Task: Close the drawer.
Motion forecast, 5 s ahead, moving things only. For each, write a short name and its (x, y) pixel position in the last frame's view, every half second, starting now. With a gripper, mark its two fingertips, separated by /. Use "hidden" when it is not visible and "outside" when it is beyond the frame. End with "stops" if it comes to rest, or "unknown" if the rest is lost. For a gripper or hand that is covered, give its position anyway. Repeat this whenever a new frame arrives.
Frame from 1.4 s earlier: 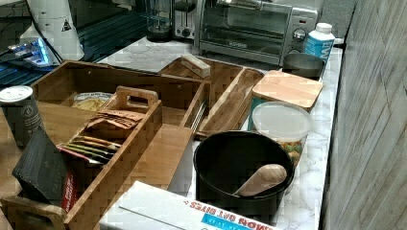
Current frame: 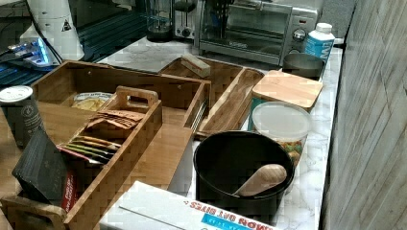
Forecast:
wooden drawer: (120, 100) (120, 100) (120, 100) (120, 100) (118, 102) (107, 113) (90, 133) hidden hidden hidden hidden
black robot gripper: outside outside (166, 78)/(170, 78) (161, 78)/(165, 78) (151, 81)/(155, 81) (140, 90)/(145, 90) (125, 104)/(130, 104) (115, 112)/(121, 112) (113, 115)/(118, 115) stops

